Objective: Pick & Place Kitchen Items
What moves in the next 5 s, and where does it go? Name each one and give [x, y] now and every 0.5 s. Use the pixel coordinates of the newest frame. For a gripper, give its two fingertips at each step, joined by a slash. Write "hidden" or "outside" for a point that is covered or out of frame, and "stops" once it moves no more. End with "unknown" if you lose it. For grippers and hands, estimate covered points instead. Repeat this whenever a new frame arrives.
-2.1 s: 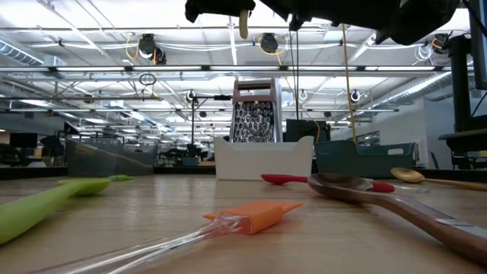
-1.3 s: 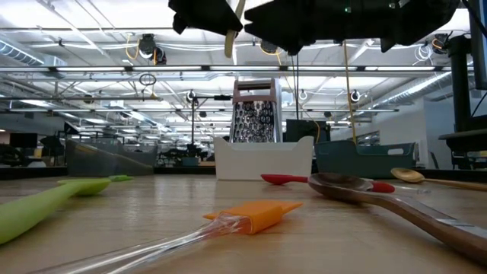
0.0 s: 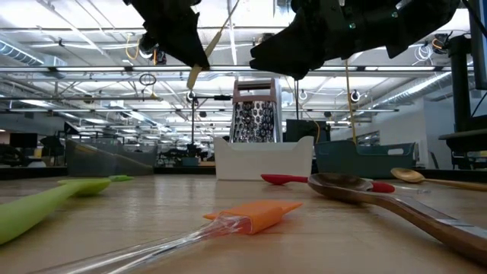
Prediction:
knife with light wooden handle: [212, 47] [199, 65] [188, 75] [178, 84] [167, 88] [158, 94] [144, 105] [127, 113] [108, 123] [91, 132] [84, 135]
robot's left gripper: [205, 70]/[208, 68] [187, 88]/[190, 88] [174, 97]/[177, 98] [163, 102]/[166, 103] [151, 104]/[154, 105] [137, 107]/[140, 109] [123, 115]/[126, 117] [108, 119]/[111, 121] [88, 127]/[91, 129] [66, 133]/[69, 135] [62, 135]/[65, 136]
robot's right gripper: [252, 55]/[252, 65] [252, 55]/[252, 65] [252, 56]/[252, 66] [255, 63]/[254, 72] stops

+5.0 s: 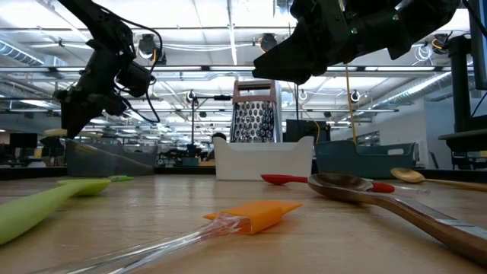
knife with light wooden handle: [84, 135] [98, 131] [113, 127] [118, 132] [111, 136] [108, 140] [107, 143] [107, 145] stops
robot's left gripper: [62, 135]/[65, 136] [70, 138]/[73, 138] [88, 119]/[92, 119] [97, 130]/[101, 129] [89, 132]/[94, 132] [84, 134]/[91, 134] [87, 137]/[94, 137] [92, 140]/[99, 140] [93, 140]/[100, 140] [100, 140]/[106, 140] [99, 137]/[102, 140]

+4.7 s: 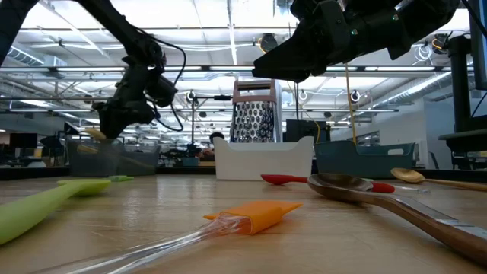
robot's left gripper: [100, 140]/[105, 141] [102, 137]/[105, 139] [113, 135]/[114, 137] [119, 134]/[118, 136] [112, 131]/[111, 132] [119, 100]/[120, 98] [115, 81]/[117, 80] [136, 50]/[137, 47] [145, 39]/[146, 35] stops
robot's right gripper: [255, 66]/[254, 73] [255, 66]/[254, 73] [255, 66]/[254, 73] [256, 66]/[254, 74] [258, 72]/[257, 80] [257, 70]/[257, 79] [262, 83]/[262, 92] [282, 122]/[284, 125] [299, 150]/[302, 152] [304, 184]/[308, 180] [303, 190]/[306, 186]

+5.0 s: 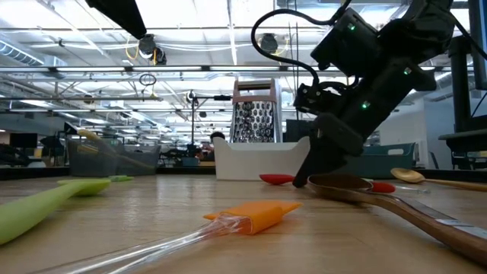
red silicone spoon: [326, 183] [320, 181] [317, 165] [307, 139] [294, 123] [283, 111] [276, 106] [278, 109] [280, 112] [280, 118] [280, 129]
robot's left gripper: [144, 39]/[145, 36] [144, 39]/[144, 36] [144, 39]/[145, 36] [144, 39]/[145, 35] [144, 39]/[145, 35] [145, 39]/[146, 35] [163, 25]/[164, 21] [181, 40]/[183, 37] [179, 54]/[180, 51] [183, 61]/[184, 57] [191, 67]/[191, 63]
robot's right gripper: [303, 190]/[306, 186] [305, 189]/[305, 189] [297, 165]/[297, 165] [288, 137]/[288, 138] [276, 120]/[276, 121] [267, 107]/[267, 108] [265, 110]/[265, 110] [267, 111]/[267, 111] [266, 111]/[266, 111] [271, 115]/[271, 115] [273, 139]/[273, 139]

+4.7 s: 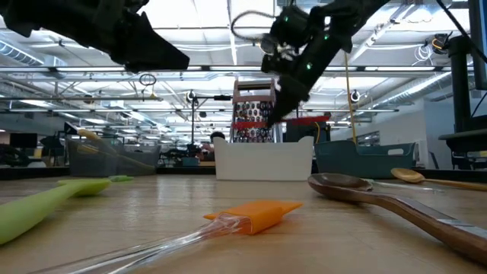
red silicone spoon: [280, 123] [280, 136] [280, 148] stops
robot's left gripper: [189, 65]/[189, 60] [190, 69]/[190, 66] [188, 75]/[188, 71] [185, 82]/[186, 78] [179, 89]/[182, 87] [178, 92]/[181, 90] stops
robot's right gripper: [270, 125]/[271, 125] [269, 146]/[269, 146] [267, 154]/[268, 154] [266, 154]/[267, 152] [259, 135]/[261, 134] [254, 119]/[254, 119] [257, 108]/[251, 110] [275, 107]/[264, 112] [317, 130]/[292, 136] [376, 114]/[323, 122] [417, 141]/[343, 144]

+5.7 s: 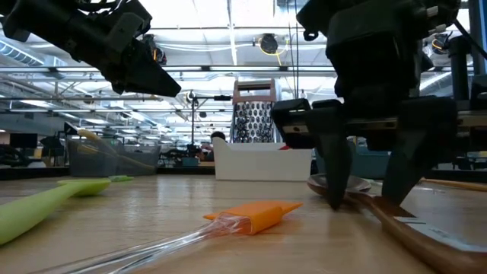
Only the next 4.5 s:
dark wooden spoon: [394, 217] [351, 194] [317, 160] [295, 123] [276, 110] [259, 97] [253, 92] [252, 104] [251, 116] [247, 126]
robot's right gripper: [365, 226]/[330, 218] [354, 219]/[347, 218] [335, 158]/[329, 157] [296, 120]/[294, 119] [273, 114]/[272, 113] [250, 92]/[250, 91] [250, 84]/[250, 84] [246, 104]/[247, 104] [249, 112]/[250, 111] [249, 129]/[250, 129]

